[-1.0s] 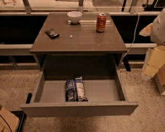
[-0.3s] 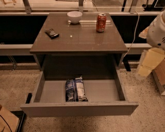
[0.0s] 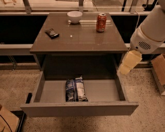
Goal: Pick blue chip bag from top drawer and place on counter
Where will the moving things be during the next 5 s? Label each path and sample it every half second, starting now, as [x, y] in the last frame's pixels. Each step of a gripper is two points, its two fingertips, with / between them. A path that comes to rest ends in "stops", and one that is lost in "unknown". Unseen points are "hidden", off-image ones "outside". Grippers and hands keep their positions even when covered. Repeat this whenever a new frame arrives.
robot gripper: [120, 75]/[135, 42] [118, 75]/[134, 44] [112, 79]/[128, 53] [105, 79]/[122, 58] [97, 80]/[116, 61] [88, 81]/[109, 65] [85, 83]/[106, 68] [80, 84]/[102, 71] [73, 85]/[97, 77] [68, 88]/[93, 82] [67, 91]/[89, 87]

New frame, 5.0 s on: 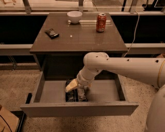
blue chip bag: [76, 90] [76, 90] [77, 89] [87, 76] [97, 64] [104, 53] [106, 48] [107, 44] [105, 38] [99, 27] [89, 24]
robot gripper: [67, 91]/[89, 87] [72, 91]/[85, 88] [76, 89]/[81, 87] [87, 75]/[91, 74] [98, 62]/[101, 60] [106, 52]/[108, 50] [108, 47]/[109, 45] [109, 42]/[110, 41] [106, 37]/[107, 36] [100, 27]/[101, 26] [91, 24]/[92, 23]

